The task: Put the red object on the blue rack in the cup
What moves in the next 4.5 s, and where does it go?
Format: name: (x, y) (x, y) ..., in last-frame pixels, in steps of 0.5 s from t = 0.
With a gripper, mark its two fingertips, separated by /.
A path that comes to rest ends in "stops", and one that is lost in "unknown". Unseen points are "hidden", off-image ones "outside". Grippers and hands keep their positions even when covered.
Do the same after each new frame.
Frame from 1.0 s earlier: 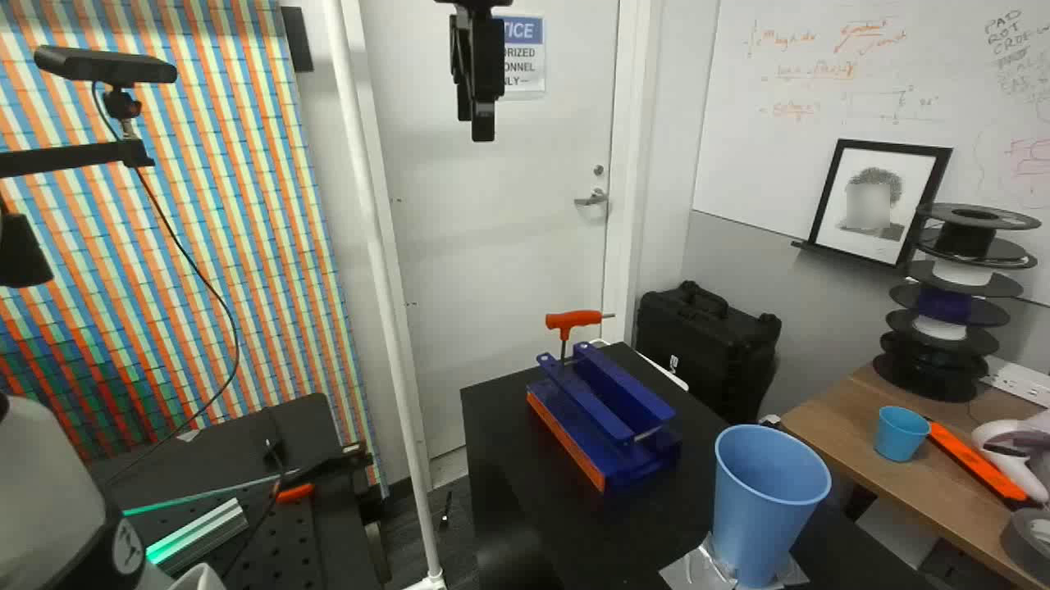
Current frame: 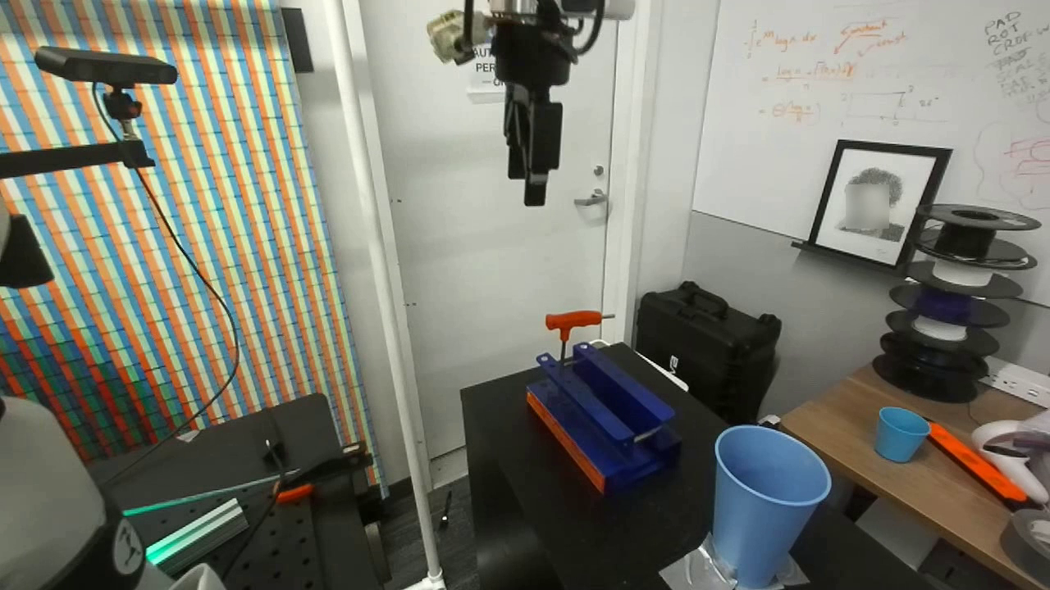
red T-handle hex key: (569, 329) (569, 329) (569, 329) (569, 329) (566, 314) (582, 259) (655, 223) (760, 286) (747, 355) (734, 423)
gripper: (534, 203)/(517, 179) (554, 307)/(537, 279) (568, 343)/(546, 318) (565, 345)/(554, 334) (561, 326)/(556, 321) (560, 272)/(555, 268) (651, 219)/(645, 215) (747, 303)/(740, 293) (728, 410)/(724, 397) (711, 420)/(706, 387)

